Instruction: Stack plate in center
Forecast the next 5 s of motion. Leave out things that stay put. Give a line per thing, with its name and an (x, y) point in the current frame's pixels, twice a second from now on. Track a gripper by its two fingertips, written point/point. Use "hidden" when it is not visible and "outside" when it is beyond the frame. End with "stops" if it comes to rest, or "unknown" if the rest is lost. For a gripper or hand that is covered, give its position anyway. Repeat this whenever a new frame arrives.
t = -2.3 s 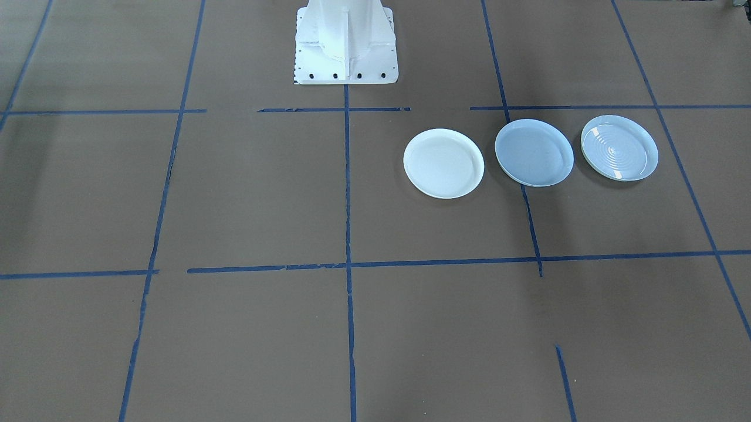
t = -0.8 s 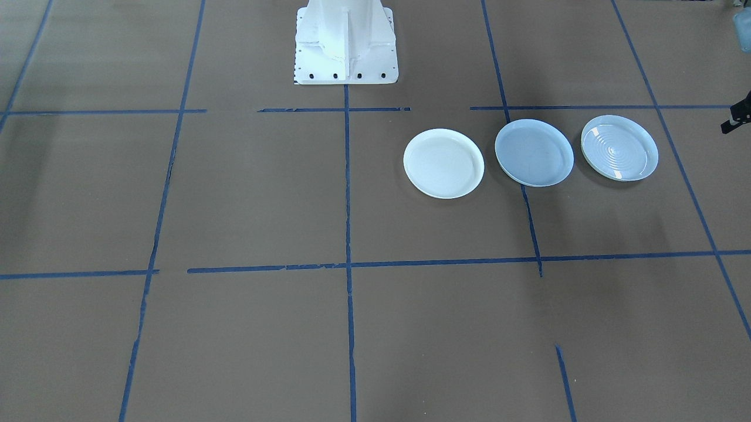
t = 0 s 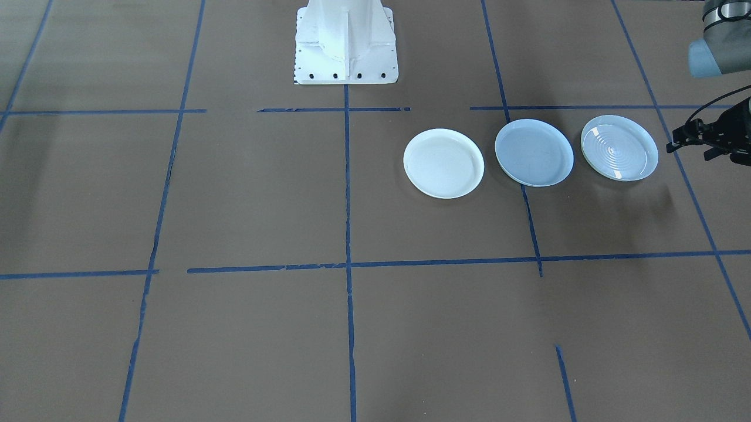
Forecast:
light blue plate: (620, 148) (620, 148) (620, 148) (620, 148) (622, 147) (624, 145) (626, 152) (619, 155) (591, 149) (562, 143) (543, 141)
black robot gripper: (668, 147)/(670, 151) (661, 147)/(663, 151) (653, 147)/(656, 151) (647, 146)/(649, 151) (652, 146)/(654, 150) (657, 145)/(658, 149) (661, 146)/(662, 150) (655, 145)/(656, 150) (627, 140)/(628, 144) (598, 135)/(599, 139) (572, 132)/(574, 137)

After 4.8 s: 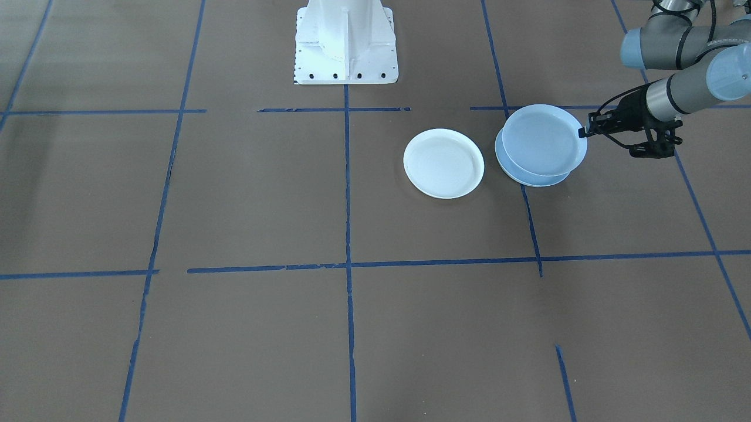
light blue plate: (544, 140) (541, 144) (537, 149) stops
white plate: (444, 163) (444, 163) (444, 163) (444, 163) (444, 163) (444, 163) (442, 163) (440, 163) (441, 151) (468, 137) (513, 133)
black robot gripper: (580, 131)/(581, 136) (559, 134)/(561, 139) (538, 137)/(541, 142) (516, 138)/(520, 144) (491, 139)/(494, 145) (465, 139)/(469, 146) (458, 139)/(461, 145) (462, 137)/(463, 142) (470, 130)/(472, 135) (503, 124)/(504, 129) (548, 123)/(549, 129)

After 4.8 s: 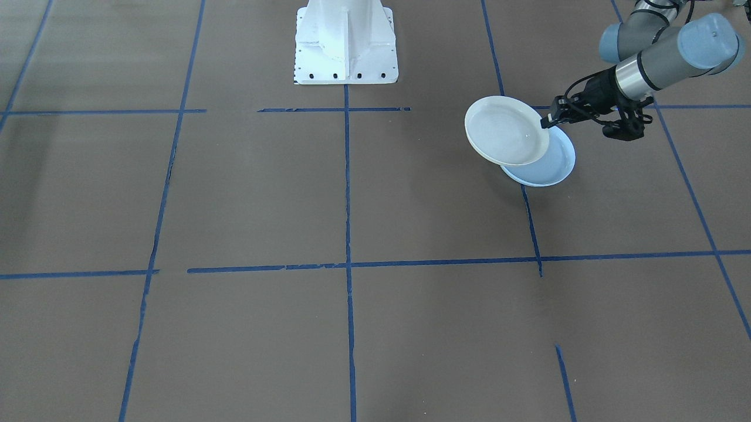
white plate: (507, 130) (524, 137) (538, 143) (536, 147) stops
black robot gripper: (542, 121)/(543, 127) (558, 128)/(560, 134) (574, 135)/(578, 141) (581, 137)/(600, 144) (587, 138)/(616, 147) outside outside outside outside outside outside

